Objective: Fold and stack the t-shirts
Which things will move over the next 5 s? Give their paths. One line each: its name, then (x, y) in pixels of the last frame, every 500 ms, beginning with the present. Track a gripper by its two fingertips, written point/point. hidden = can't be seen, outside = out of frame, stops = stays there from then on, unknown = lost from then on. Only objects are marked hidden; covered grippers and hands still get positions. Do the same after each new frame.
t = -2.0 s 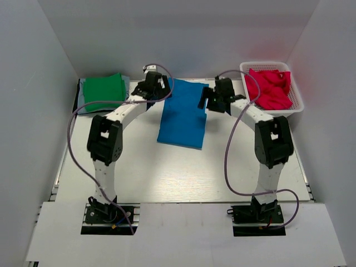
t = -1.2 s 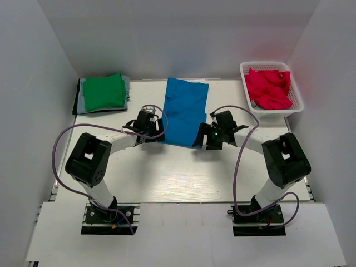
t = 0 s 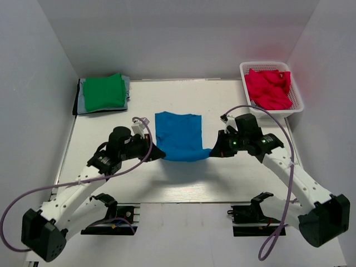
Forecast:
blue t-shirt: (180, 137) (179, 144) (177, 142) (176, 137) (176, 132) (177, 131) (177, 131) (177, 131) (176, 131) (174, 128) (174, 128)
robot's left gripper: (165, 154)/(165, 154) (160, 155)/(160, 155) (155, 142)/(155, 142) (155, 124)/(155, 124) (156, 113)/(156, 113) (152, 108)/(167, 103) (159, 106)/(173, 105) (167, 112)/(168, 112) (165, 108)/(165, 108) (160, 108)/(161, 108) (147, 112)/(162, 111)
robot's right gripper: (210, 154)/(210, 154) (203, 151)/(203, 151) (199, 138)/(199, 138) (200, 127)/(200, 127) (199, 120)/(199, 120) (197, 109)/(206, 114) (199, 115)/(211, 119) (199, 117)/(203, 118) (197, 114)/(197, 114) (195, 112)/(195, 112) (192, 106)/(205, 109)

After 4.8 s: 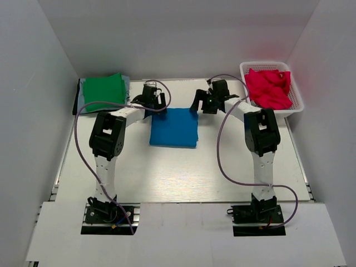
blue t-shirt: (174, 128) (174, 128) (174, 128) (165, 124) (148, 110) (126, 91) (115, 85) (110, 83) (106, 82) (102, 87) (102, 88)
robot's left gripper: (149, 112)/(164, 110) (149, 125)/(164, 124) (157, 121)/(163, 121) (157, 121)/(160, 121) (139, 90)/(142, 91) (116, 72)/(119, 72) (106, 65)/(109, 66) (101, 63)/(104, 64) (93, 62)/(96, 62) (86, 72)/(93, 73) (77, 71)/(96, 70)
robot's right gripper: (190, 109)/(203, 112) (197, 115)/(210, 117) (208, 124)/(222, 126) (221, 126)/(237, 129) (228, 128)/(245, 132) (227, 132)/(243, 136) (223, 126)/(239, 130) (217, 124)/(233, 128) (214, 122)/(229, 126) (211, 117)/(226, 121) (213, 117)/(228, 120)

